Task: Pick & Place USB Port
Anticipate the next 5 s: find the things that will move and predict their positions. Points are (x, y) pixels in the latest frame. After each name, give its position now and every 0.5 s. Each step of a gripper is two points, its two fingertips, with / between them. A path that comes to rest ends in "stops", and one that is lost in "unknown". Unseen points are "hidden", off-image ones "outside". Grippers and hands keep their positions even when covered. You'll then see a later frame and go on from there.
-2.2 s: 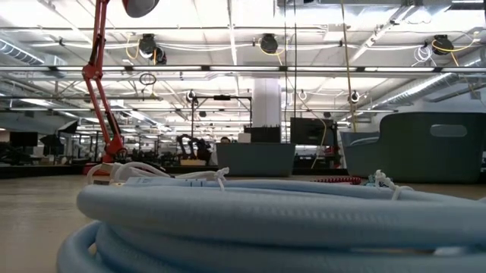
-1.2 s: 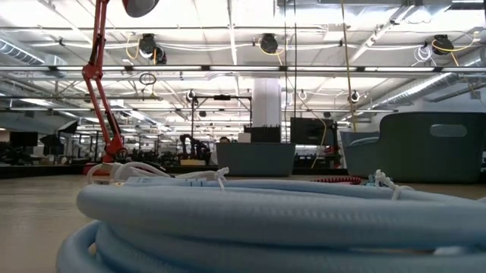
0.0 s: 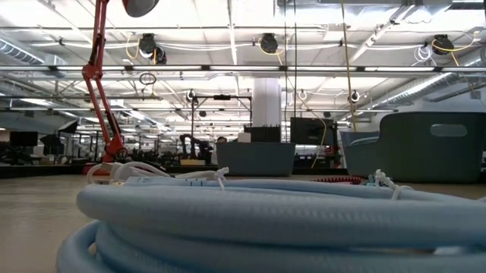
dark blue cable bundle: hidden hidden hidden hidden hidden (244, 28) (254, 78) (256, 118) (252, 135) (255, 138) hidden
robot's left gripper: outside outside outside outside outside (250, 29)/(250, 27) (261, 85)/(261, 84) (255, 122)/(255, 121) (247, 134)/(247, 134) (253, 144)/(254, 144) (249, 146)/(251, 147)

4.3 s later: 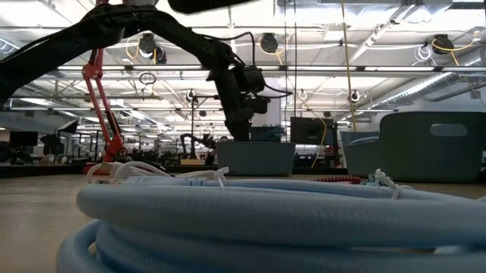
robot's left gripper: (252, 139)/(252, 139) (251, 146)/(252, 146) (250, 132)/(251, 134) (262, 75)/(266, 73) (263, 5)/outside outside outside (223, 13)/outside (256, 89)/(264, 76) (273, 134)/(283, 121) (271, 147)/(282, 139)
robot's right gripper: outside outside outside outside outside outside outside outside/(380, 14) (402, 14)/(396, 41) stops

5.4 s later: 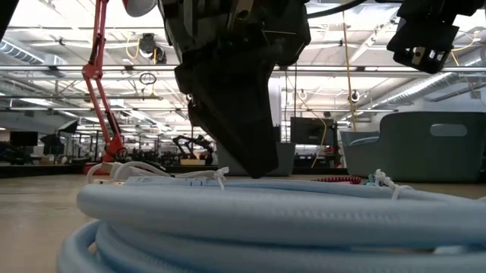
red braided cable bundle: (295, 184) (298, 184) (284, 122) (270, 70) (258, 75) (238, 80) (240, 95) (243, 110) (247, 121) hidden hidden
light blue coiled cable: (279, 227) (272, 229) stops
robot's left gripper: (271, 147)/(282, 139) (261, 180)/(271, 175) (268, 159)/(270, 158) (285, 58)/(286, 57) (266, 64)/(266, 63) (246, 68)/(247, 68) (246, 75)/(246, 74) (249, 97)/(249, 96) (254, 113)/(254, 112) (265, 118)/(265, 118) (263, 137)/(263, 137)
robot's right gripper: (400, 14)/(393, 41) (400, 7)/(393, 35) outside/(391, 24) outside/(389, 19) outside outside outside outside outside/(295, 3) stops

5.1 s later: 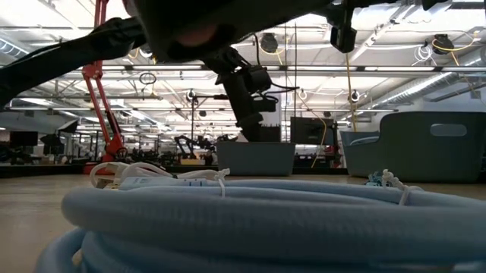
robot's left gripper: (262, 138)/(263, 139) (261, 146)/(261, 146) (259, 145)/(260, 146) (262, 128)/(264, 129) (266, 86)/(269, 82) (251, 48)/(251, 41) outside outside outside outside outside
robot's right gripper: outside/(297, 4) outside/(297, 4) outside/(297, 4) outside/(297, 4) outside/(297, 3) outside outside outside outside outside outside

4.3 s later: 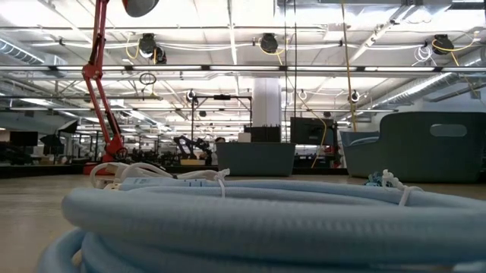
beige coiled cable: hidden hidden hidden hidden hidden hidden hidden hidden hidden (398, 33) (390, 63)
robot's left gripper: outside outside outside outside outside outside outside outside outside (258, 1)/outside (228, 29)/(230, 25)
robot's right gripper: outside outside outside outside outside outside outside outside outside (394, 63)/(395, 66) (361, 95)/(363, 96)

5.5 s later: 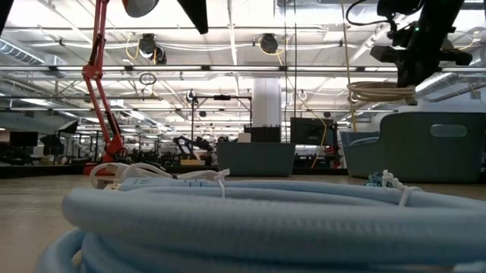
beige coiled cable: (382, 93) (401, 106) (419, 120) (428, 133) (419, 135) (419, 135) (419, 135) (419, 135) (420, 135) (422, 134) (425, 133)
robot's left gripper: (211, 22)/(211, 22) (211, 13)/(211, 12) (210, 12)/(210, 11) (210, 11)/(210, 11) stops
robot's right gripper: (398, 87)/(400, 87) (418, 100)/(421, 100) (434, 109)/(437, 109) (445, 126)/(448, 125) (441, 128)/(448, 128) (439, 128)/(446, 127) (430, 123)/(441, 122) (402, 102)/(408, 104) (389, 107)/(389, 107) (419, 114)/(419, 114) (440, 117)/(440, 117)

